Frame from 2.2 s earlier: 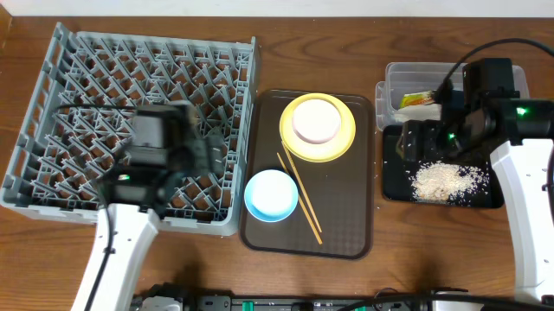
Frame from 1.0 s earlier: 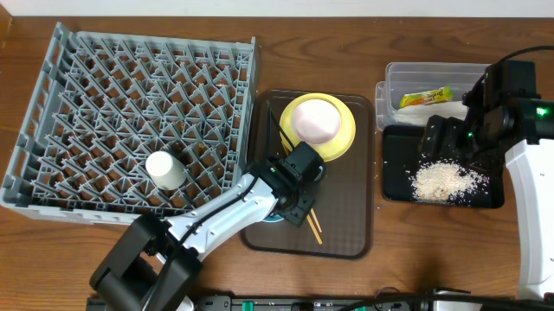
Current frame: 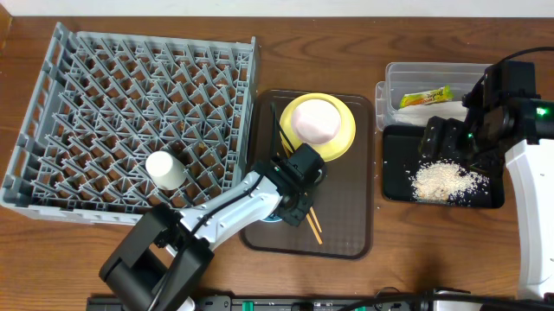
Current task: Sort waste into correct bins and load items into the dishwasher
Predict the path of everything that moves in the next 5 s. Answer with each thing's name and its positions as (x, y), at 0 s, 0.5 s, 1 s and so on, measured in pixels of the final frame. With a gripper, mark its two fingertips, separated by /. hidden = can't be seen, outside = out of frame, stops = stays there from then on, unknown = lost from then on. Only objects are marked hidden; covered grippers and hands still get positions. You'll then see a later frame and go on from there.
light blue bowl: (271, 195) (271, 194) hidden hidden (209, 106) (199, 97) (185, 92) (170, 94) (169, 108) stops
robot's left gripper: (289, 207)/(297, 212) (292, 207)/(293, 208) (298, 194)/(299, 195) (279, 140)/(280, 140) (230, 107)/(231, 107) (195, 86)/(196, 86) (183, 83)/(183, 83) (162, 89)/(161, 83) (151, 111)/(154, 97) (120, 110)/(134, 92) (168, 110)/(197, 98)

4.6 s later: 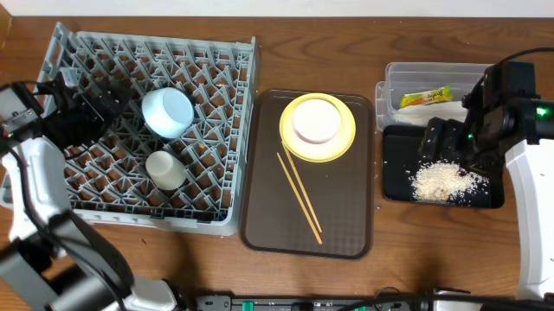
pale pink bowl: (316, 121) (316, 121) (316, 121) (316, 121) (316, 121) (316, 121) (314, 122) (310, 124) (308, 126) (294, 103) (254, 74)
robot's left gripper: (117, 107)/(133, 90) (181, 108)/(211, 99) (258, 95)/(296, 104) (321, 107)/(354, 121) (324, 137)/(341, 145) (321, 139)/(336, 146) (323, 136)/(334, 141) (324, 136)/(330, 139) (327, 138)/(328, 138) (326, 116)/(328, 117) (269, 71)/(270, 71)

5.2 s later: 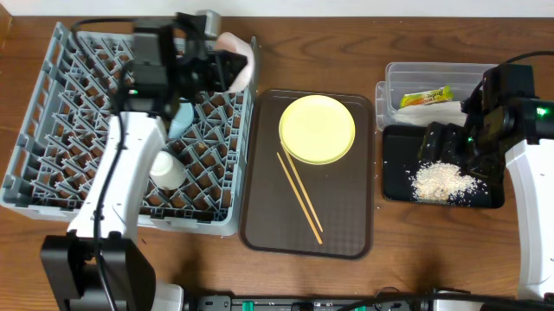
pale pink bowl: (235, 62) (222, 64) (214, 72) (198, 82) (197, 90) (197, 92) hidden hidden (197, 92) stops
robot's left gripper: (246, 58)/(247, 58) (221, 50)/(221, 50) (209, 56)/(209, 55) (182, 63)/(185, 47) (156, 64)/(160, 46) (153, 64)/(162, 46) (206, 104)/(237, 94) (249, 145)/(285, 140) (270, 181)/(304, 173) (268, 191)/(300, 180) (268, 194)/(299, 184)

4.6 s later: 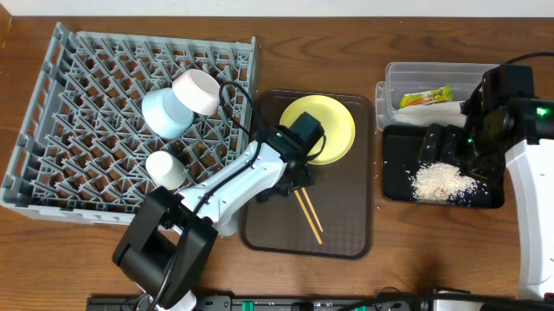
wooden chopstick: (299, 198) (299, 198) (293, 201) (288, 206) (289, 205) (287, 197) (259, 166) (231, 138) stops
robot's left gripper: (267, 192)/(300, 181) (266, 197)/(298, 187) (266, 200)/(297, 190) (276, 198)/(290, 194) (283, 194)/(289, 192) (286, 188)/(287, 187) (259, 146)/(260, 146) (230, 116)/(232, 116) (227, 115)/(239, 117) (240, 130)/(261, 131) (286, 167)/(308, 166)

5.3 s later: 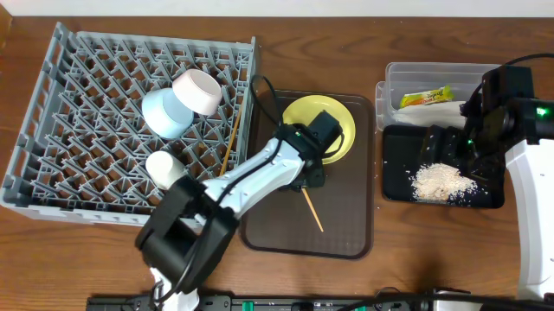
yellow plate: (317, 130) (322, 128) (328, 127) (328, 127) (328, 127) (328, 127) (328, 127) (328, 127) (328, 127) (319, 143) (313, 153)
wooden chopstick: (302, 187) (299, 187) (288, 177) (260, 150) (230, 135) (234, 141) stops
robot's left gripper: (290, 181)/(311, 179) (292, 187)/(300, 186) (286, 183)/(287, 183) (263, 138)/(264, 138) (226, 123)/(228, 123) (213, 122)/(244, 125) (258, 112)/(290, 121) (319, 129)/(339, 155) (317, 151)/(333, 177) (321, 178)/(329, 191) (331, 189)/(335, 197)

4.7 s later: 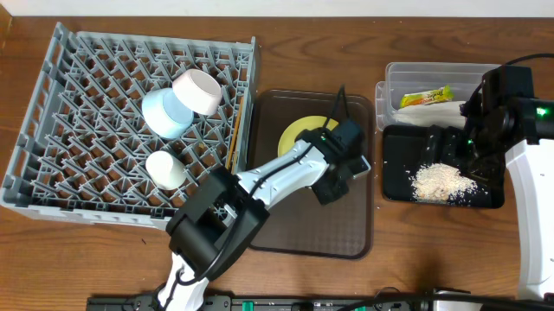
yellow plate: (314, 150) (312, 155) (310, 156) (308, 139) (287, 90) (252, 82) (242, 90) (237, 106) (235, 117) stops
robot's left gripper: (327, 185)/(335, 198) (331, 190)/(334, 195) (331, 188)/(332, 190) (340, 167)/(341, 168) (307, 103)/(308, 104) (263, 76)/(264, 76) (249, 73)/(250, 73) (212, 76)/(235, 67) (212, 97)/(248, 97) (201, 139)/(241, 141) (186, 162)/(228, 167)
robot's right gripper: (420, 158)/(467, 175) (420, 158)/(467, 175) (420, 158)/(467, 175) (420, 158)/(467, 175) (420, 158)/(467, 175) (420, 160)/(467, 177) (420, 160)/(467, 177) (420, 158)/(467, 175) (410, 104)/(455, 114) (405, 121)/(452, 128) (415, 150)/(464, 156)

